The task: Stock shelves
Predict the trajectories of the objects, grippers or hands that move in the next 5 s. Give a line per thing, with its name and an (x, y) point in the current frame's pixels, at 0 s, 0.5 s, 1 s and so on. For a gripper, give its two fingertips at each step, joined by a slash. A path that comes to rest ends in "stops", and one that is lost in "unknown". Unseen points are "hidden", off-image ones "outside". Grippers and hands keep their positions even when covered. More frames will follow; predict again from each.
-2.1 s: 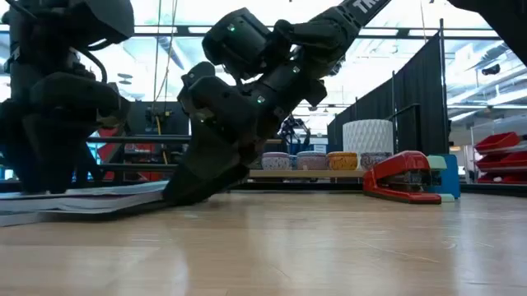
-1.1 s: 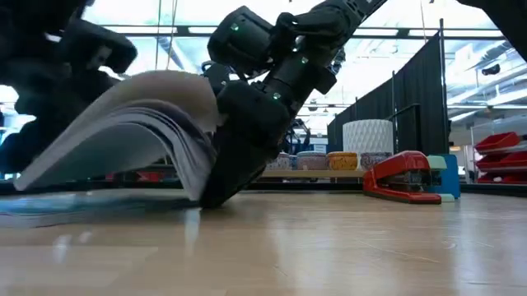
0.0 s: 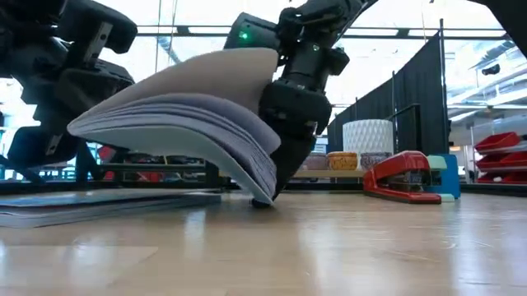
gray magazine: (181, 123) (155, 180) (142, 203) (137, 202) (133, 202) (131, 201) (130, 201) (129, 201) (125, 193) (136, 165) (139, 156)
teal magazine: (91, 208) (91, 208) (91, 208) (95, 206) (98, 205) (99, 205) (99, 205) (99, 205) (102, 205) (109, 205) (109, 205)
left gripper: (140, 133)/(103, 166) (128, 151)/(99, 181) (120, 166)/(94, 191) (124, 171)/(98, 192) (148, 146)/(125, 175) (168, 127)/(148, 163) (178, 126)/(158, 156) (163, 145)/(139, 146) (122, 178)/(96, 188) (157, 142)/(125, 191) (188, 106)/(150, 157)
right gripper: (260, 208)/(254, 205) (265, 208)/(258, 205) (265, 208)/(258, 205) (257, 209)/(249, 205) (251, 209)/(244, 206) (250, 209)/(242, 206) (250, 209)/(242, 206) (251, 209)/(243, 205) (237, 208)/(230, 205) (233, 209)/(226, 206) (243, 209)/(236, 205)

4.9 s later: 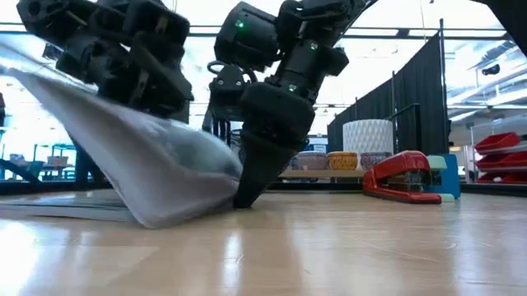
gray magazine: (136, 156) (150, 154) (162, 86) (175, 63) (190, 107) (200, 133) (203, 134) (203, 130) (201, 127) (203, 121) (208, 123)
left gripper: (193, 99)/(148, 160) (168, 132)/(155, 141) (170, 70)/(159, 76) (176, 52)/(172, 53) (192, 93)/(198, 90) (204, 115)/(210, 113) (198, 117)/(207, 116) (193, 112)/(206, 112) (192, 106)/(206, 107) (206, 92)/(214, 92) (208, 95)/(216, 95)
right gripper: (241, 209)/(234, 206) (252, 207)/(245, 205) (277, 190)/(271, 188) (310, 173)/(304, 170) (341, 131)/(334, 129) (351, 83)/(344, 81) (350, 78)/(343, 76) (332, 76)/(325, 73) (324, 76)/(316, 73) stops

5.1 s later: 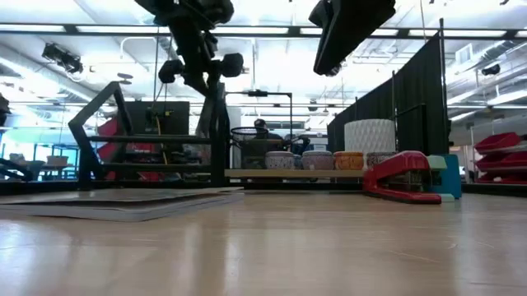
teal magazine: (115, 204) (115, 204) (115, 204) (115, 204) (115, 204) (115, 204) (115, 204) (118, 204) (136, 204) (165, 204) (165, 203)
left gripper: (207, 97)/(216, 96) (204, 95)/(216, 93) (200, 92)/(217, 90) (199, 89)/(219, 87) (203, 80)/(223, 79) (195, 52)/(214, 47) (163, 44)/(173, 36) (104, 142)/(85, 139) (104, 191)/(83, 196) (171, 165)/(146, 192) (147, 182)/(123, 192)
right gripper: (322, 76)/(315, 72) (314, 73)/(307, 70) (306, 71)/(299, 67) (296, 67)/(290, 63) (296, 67)/(290, 63) (285, 63)/(279, 59) (263, 69)/(256, 65) (257, 148)/(248, 143) (246, 216)/(236, 213) (242, 216)/(232, 213) (272, 213)/(263, 210)

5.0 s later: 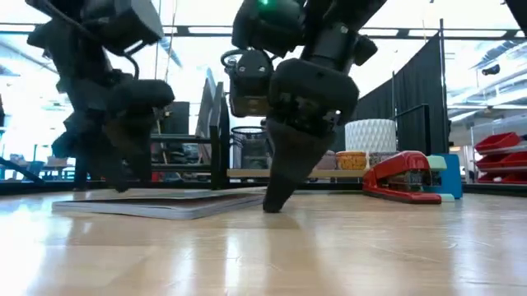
teal magazine: (165, 203) (181, 196) (192, 186) (199, 177) (212, 173) (229, 143) (226, 53) (211, 79) (197, 105) (189, 121) (191, 124)
left gripper: (147, 182)/(123, 192) (183, 176)/(136, 191) (192, 163)/(145, 198) (192, 150)/(166, 193) (211, 124)/(178, 164) (218, 107)/(199, 124) (216, 25)/(205, 32) (204, 59)/(199, 63) (191, 93)/(194, 94) (184, 114)/(192, 112) (185, 115)/(196, 113)
right gripper: (272, 213)/(263, 210) (255, 210)/(246, 207) (276, 212)/(267, 208) (302, 213)/(293, 210) (311, 213)/(302, 210) (346, 210)/(336, 206) (404, 199)/(392, 192) (393, 194)/(380, 188) (382, 189)/(369, 184) (373, 186)/(360, 181) (368, 185)/(357, 180)

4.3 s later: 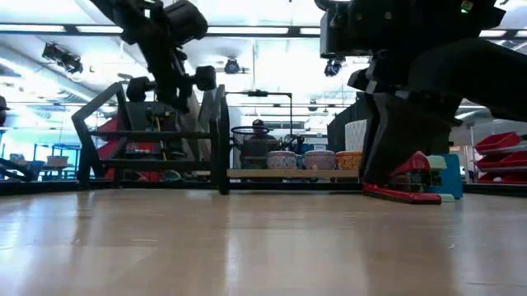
left gripper: (184, 113)/(190, 112) (184, 115)/(194, 113) (185, 116)/(198, 114) (187, 116)/(201, 114) (192, 114)/(203, 114) (195, 107)/(205, 106) (195, 96)/(206, 95) (195, 85)/(208, 83) (208, 66)/(221, 59) (230, 42)/(241, 27) (247, 36)/(261, 9)
right gripper: (375, 186)/(361, 181) (370, 186)/(358, 180) (365, 185)/(354, 180) (357, 183)/(348, 178) (345, 179)/(336, 174) (341, 179)/(332, 174) (344, 182)/(335, 177) (346, 185)/(337, 180) (359, 142)/(351, 139) (380, 69)/(373, 70) (392, 104)/(386, 102)

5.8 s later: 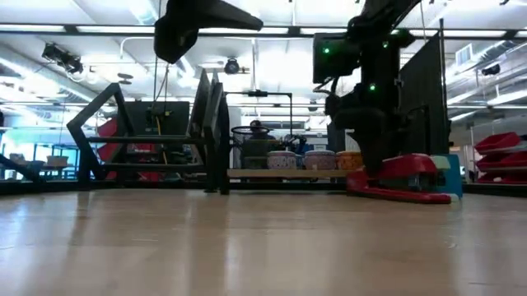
red stapler: (398, 179) (386, 175) hidden hidden hidden hidden hidden hidden hidden hidden hidden
left gripper: (263, 25)/(276, 0) (265, 21)/(278, 0) (266, 18)/(279, 0) (268, 16)/(280, 0) (265, 10)/(278, 0) (263, 5)/(275, 0) (261, 1)/(274, 0) (263, 0)/(275, 0) (264, 0)/(276, 0) (265, 2)/(277, 0) (267, 5)/(279, 0)
right gripper: (373, 175)/(379, 170) (370, 187)/(375, 180) outside outside outside outside (412, 197)/(414, 189) outside outside outside outside

